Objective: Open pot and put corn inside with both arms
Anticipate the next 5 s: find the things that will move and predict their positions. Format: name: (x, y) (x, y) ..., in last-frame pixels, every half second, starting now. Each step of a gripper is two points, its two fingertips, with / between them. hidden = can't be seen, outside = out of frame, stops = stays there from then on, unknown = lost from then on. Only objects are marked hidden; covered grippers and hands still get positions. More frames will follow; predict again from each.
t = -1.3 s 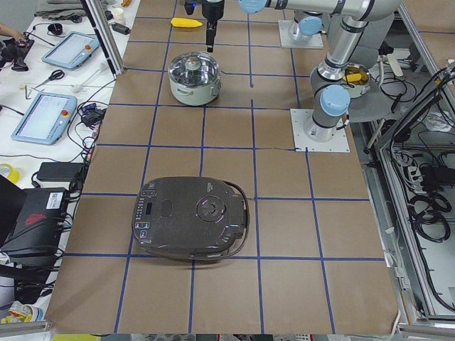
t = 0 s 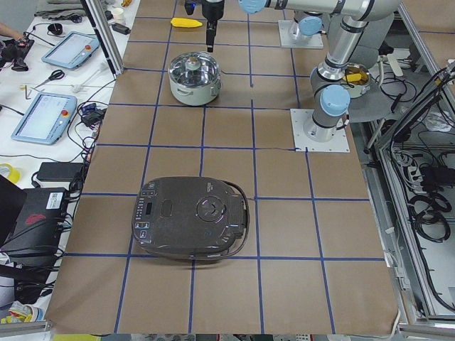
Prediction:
right gripper: (210, 53)/(210, 45) (210, 53)/(210, 45) (210, 53)/(210, 45) (207, 52)/(207, 45) (201, 51)/(201, 45) (196, 51)/(196, 44) (193, 58)/(193, 51) (192, 64)/(192, 58) (192, 67)/(192, 62) (191, 64)/(191, 59) (190, 61)/(190, 56)

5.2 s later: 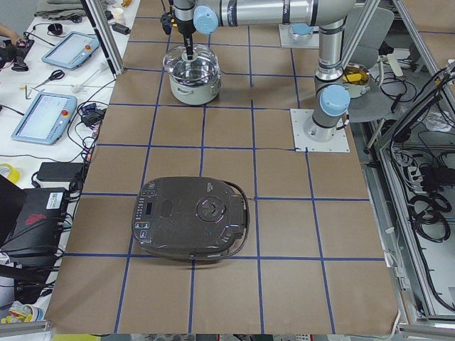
glass pot lid: (190, 61) (184, 86) (189, 125) (196, 143) (198, 145) (199, 146) stops
yellow corn cob: (186, 23) (185, 20) (180, 14) (183, 28) (187, 44) (191, 59) (194, 75) stops
left gripper: (186, 27)/(186, 23) (185, 25)/(185, 20) (181, 21)/(181, 16) (185, 34)/(185, 30) (188, 43)/(188, 38) (191, 53)/(191, 46) (194, 62)/(194, 54) (189, 45)/(190, 40) outside outside outside
right gripper: (190, 60)/(190, 55) (183, 84)/(183, 79) (187, 125)/(187, 119) (196, 143)/(196, 137) (197, 145)/(197, 139) (198, 146)/(198, 140) (198, 147)/(198, 141) (198, 147)/(198, 141) (199, 149)/(199, 141) (197, 133)/(197, 125) (195, 107)/(195, 99)

